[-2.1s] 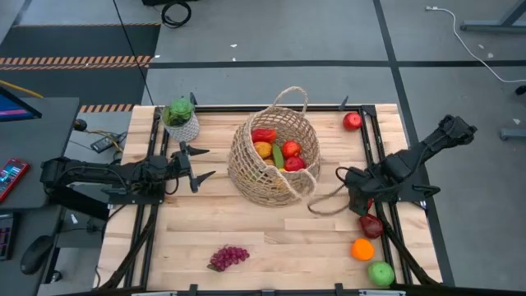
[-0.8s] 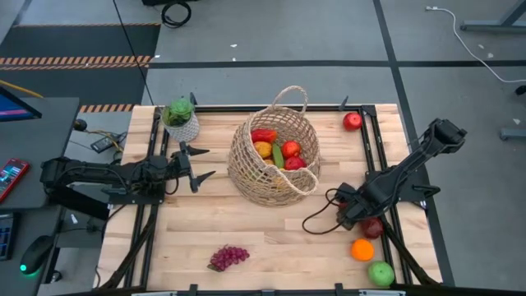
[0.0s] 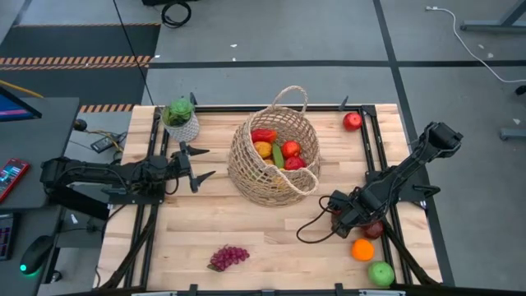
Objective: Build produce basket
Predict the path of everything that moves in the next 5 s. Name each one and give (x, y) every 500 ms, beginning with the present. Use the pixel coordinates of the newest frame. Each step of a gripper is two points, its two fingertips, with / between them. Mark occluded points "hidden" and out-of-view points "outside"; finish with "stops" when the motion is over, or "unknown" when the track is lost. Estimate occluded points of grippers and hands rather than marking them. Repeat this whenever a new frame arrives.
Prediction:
red pomegranate: (342, 217) (332, 217) (321, 222) (309, 219) (297, 216) (292, 199) (286, 174) (286, 158) (288, 134) (304, 97) (302, 103)
robot's right gripper: (337, 225)/(347, 209) (328, 225)/(337, 208) (320, 233)/(325, 214) (312, 239)/(309, 216) (304, 227)/(298, 203) (301, 212)/(292, 185) (295, 191)/(288, 160) (290, 170)/(291, 139) (291, 155)/(295, 130) (297, 111)/(313, 86) (294, 113)/(313, 96)

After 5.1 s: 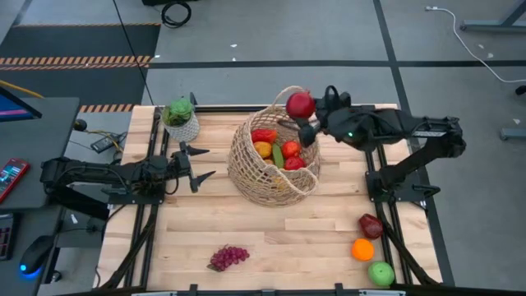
red pomegranate: (300, 106) (290, 124) (281, 145) (279, 153) stops
robot's right gripper: (293, 116)/(311, 101) (284, 131)/(300, 119) (273, 156)/(283, 141) (273, 163)/(283, 146) (295, 147)/(307, 130) (323, 163)/(336, 147) (335, 207)/(348, 190) (345, 253)/(359, 236) (349, 262)/(367, 248) (357, 266)/(378, 255) (357, 261)/(377, 252)

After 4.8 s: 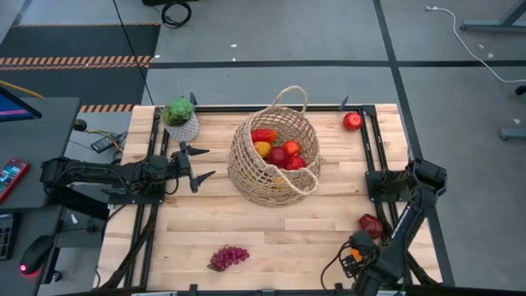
orange: (362, 249) (359, 247) (352, 245) (327, 250) (302, 263) (288, 270) (284, 265) (285, 234) (291, 181) (288, 152) (283, 134)
robot's right gripper: (357, 262)/(379, 254) (356, 258)/(376, 250) (351, 258)/(369, 249) (324, 258)/(336, 246) (295, 282)/(299, 263) (285, 288)/(283, 267) (283, 286)/(282, 266) (280, 267)/(278, 245) (286, 191)/(291, 167) (284, 157)/(287, 136) (282, 140)/(281, 120)

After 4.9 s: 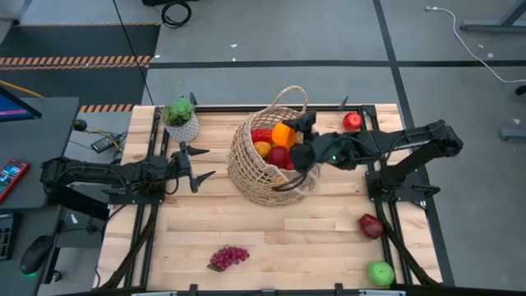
orange: (284, 136) (281, 128) (276, 129) (272, 141) (275, 144) (279, 138) (281, 135) stops
robot's right gripper: (283, 141)/(283, 122) (279, 135)/(277, 115) (275, 140)/(275, 119) (273, 150)/(269, 131) (275, 158)/(271, 139) (275, 146)/(274, 123) (292, 142)/(295, 120) (321, 149)/(331, 131) (345, 194)/(357, 178) (356, 225)/(369, 210) (366, 233)/(382, 218)

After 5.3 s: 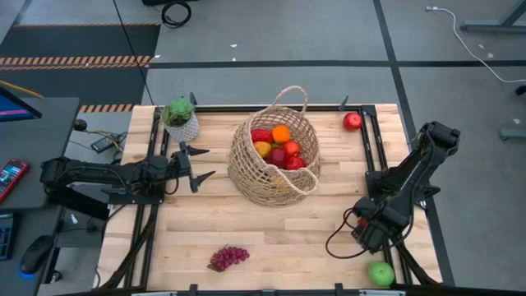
dark red apple: (370, 225) (368, 224) (355, 229) (328, 234) (303, 230) (294, 212) (295, 186) (297, 159) (296, 135) (283, 133) (279, 129)
robot's right gripper: (365, 234)/(382, 220) (362, 234)/(378, 221) (353, 233)/(366, 219) (321, 256)/(326, 239) (296, 248)/(294, 229) (297, 224)/(293, 207) (314, 223)/(304, 205) (294, 173)/(295, 147) (294, 144)/(295, 125) (284, 139)/(278, 128) (281, 136)/(276, 121)

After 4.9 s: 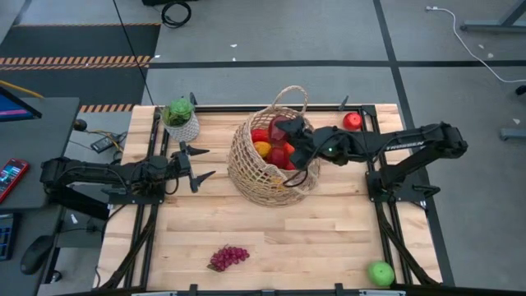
dark red apple: (280, 129) (275, 129) (273, 134) (273, 134) (263, 129) stops
robot's right gripper: (282, 136)/(275, 124) (276, 138)/(270, 120) (274, 144)/(269, 126) (276, 141)/(274, 121) (281, 132)/(280, 114) (286, 119)/(298, 96) (315, 184)/(304, 154) (319, 225)/(307, 201) (322, 249)/(324, 231) (349, 269)/(366, 257) (359, 280)/(381, 270)

